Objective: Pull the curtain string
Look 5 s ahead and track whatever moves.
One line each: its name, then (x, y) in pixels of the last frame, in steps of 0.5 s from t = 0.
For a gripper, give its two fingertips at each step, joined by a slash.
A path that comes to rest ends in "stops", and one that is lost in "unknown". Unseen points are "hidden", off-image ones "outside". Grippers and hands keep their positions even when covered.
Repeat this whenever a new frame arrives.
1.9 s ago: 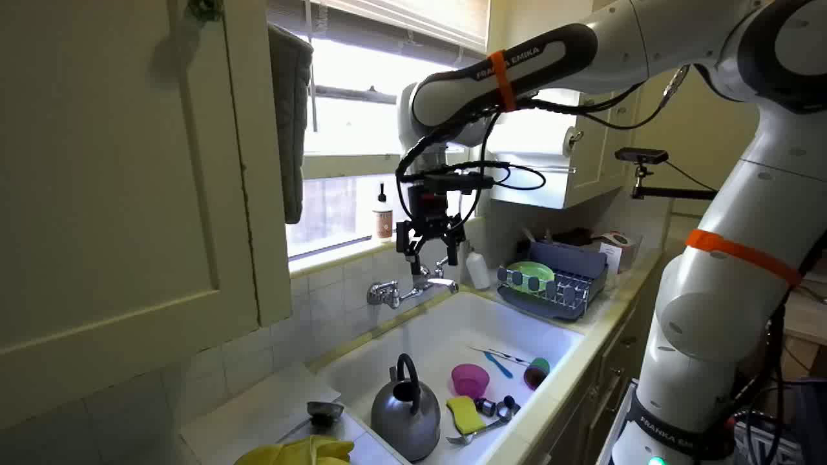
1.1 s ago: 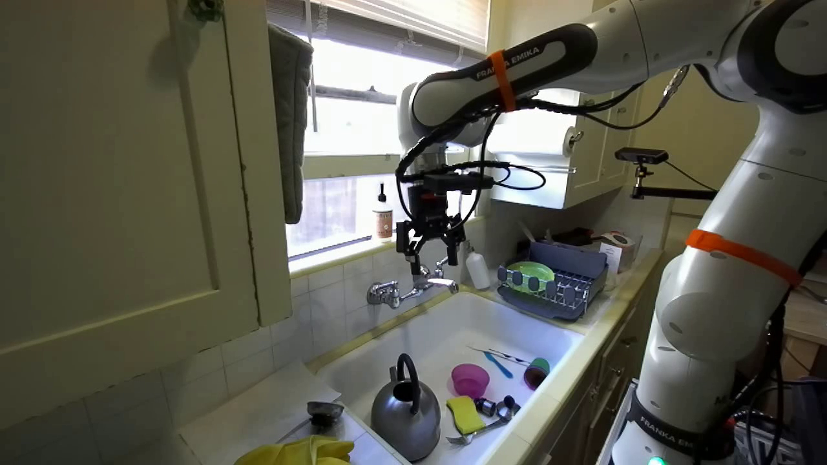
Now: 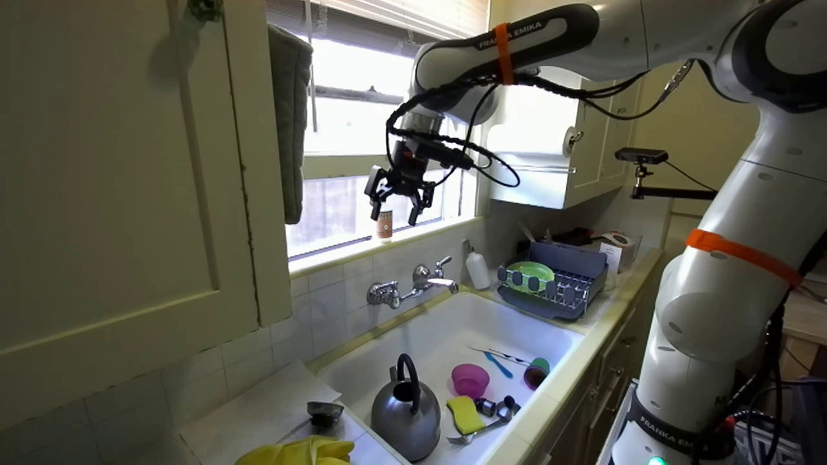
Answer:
white window blind wand: (311, 65) (311, 65) (311, 65) (311, 65) (311, 65) (311, 65) (309, 65) (309, 65) (313, 65) (317, 65) (328, 64)
gripper: (410, 223)/(376, 219) (343, 157)/(308, 136) (311, 127)/(278, 98) (310, 104)/(278, 77) (308, 67)/(278, 46) (334, 52)/(305, 39) (320, 65)/(290, 53) (306, 67)/(292, 61) (295, 60)/(295, 60) (277, 49)/(276, 49) (320, 56)/(301, 48)

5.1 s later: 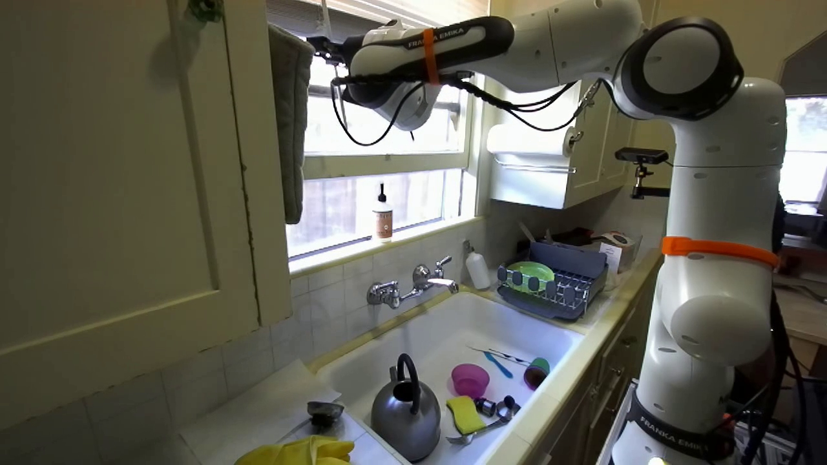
white window blind wand: (332, 63) (339, 63) (334, 63) (311, 63) (314, 63) (312, 64) (308, 64) (315, 65) (309, 65) (308, 65) (299, 64)
gripper: (325, 58)/(302, 49) (332, 69)/(302, 60) (333, 64)/(302, 54) (330, 59)/(298, 49) (323, 61)/(291, 51) (325, 64)/(292, 54) (329, 65)/(296, 55) (327, 69)/(294, 58) (316, 67)/(292, 59) (303, 63)/(298, 61) (298, 61)/(293, 59)

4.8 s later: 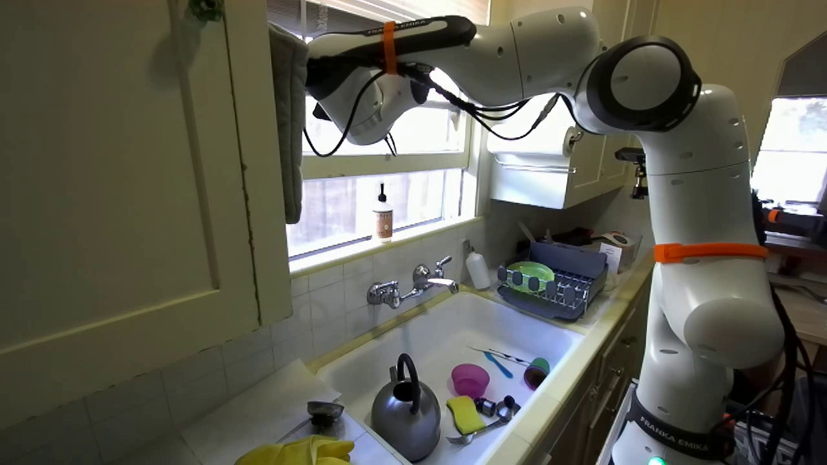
white window blind wand: (305, 65) (290, 63) (276, 61) (270, 60) (280, 61) (294, 63) (312, 64) (329, 64) (339, 64) (348, 62) (360, 61)
gripper: (301, 61)/(296, 60) (288, 60)/(284, 59) (265, 54)/(260, 52) (264, 59)/(261, 57) (272, 63)/(269, 61) (283, 66)/(281, 65) (303, 68)/(300, 67) (329, 67)/(324, 65) (338, 64)/(333, 63) (340, 63)/(335, 62) (357, 58)/(352, 58)

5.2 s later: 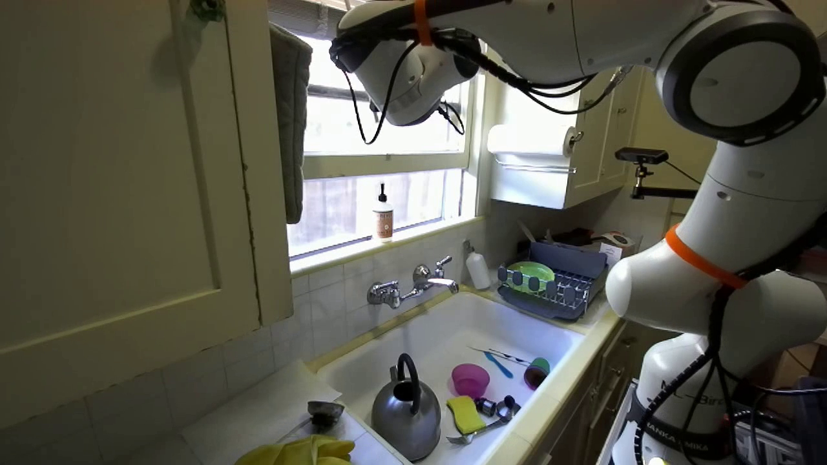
white window blind wand: (364, 61) (353, 62) (342, 63) (335, 64) (327, 64) (322, 65) stops
gripper: (359, 58)/(354, 57) (360, 59)/(354, 59) (338, 61)/(334, 61) (334, 64)/(330, 64) (319, 64)/(315, 63) (314, 64)/(310, 63) (307, 63)/(304, 61) stops

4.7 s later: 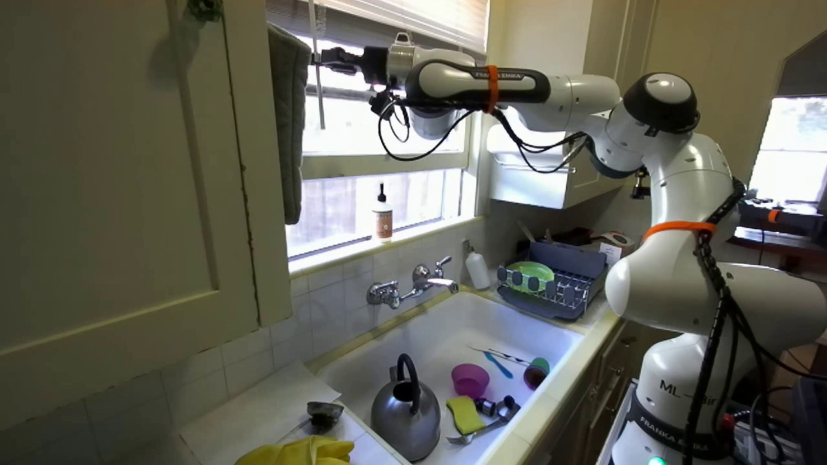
gripper: (307, 61)/(304, 59) (307, 61)/(304, 59) (309, 62)/(306, 61) (305, 61)/(304, 60) (304, 61)/(302, 60) (305, 61)/(303, 60) (303, 63)/(299, 61) (310, 65)/(302, 61) (327, 63)/(316, 63) (339, 78)/(331, 79) (343, 76)/(337, 75)

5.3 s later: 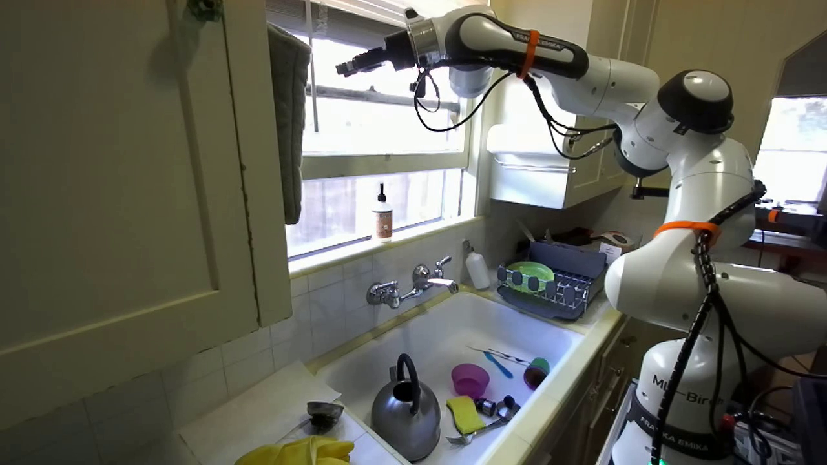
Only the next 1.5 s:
gripper: (342, 76)/(336, 74) (353, 67)/(347, 68) (362, 73)/(357, 77) (364, 74)/(362, 81)

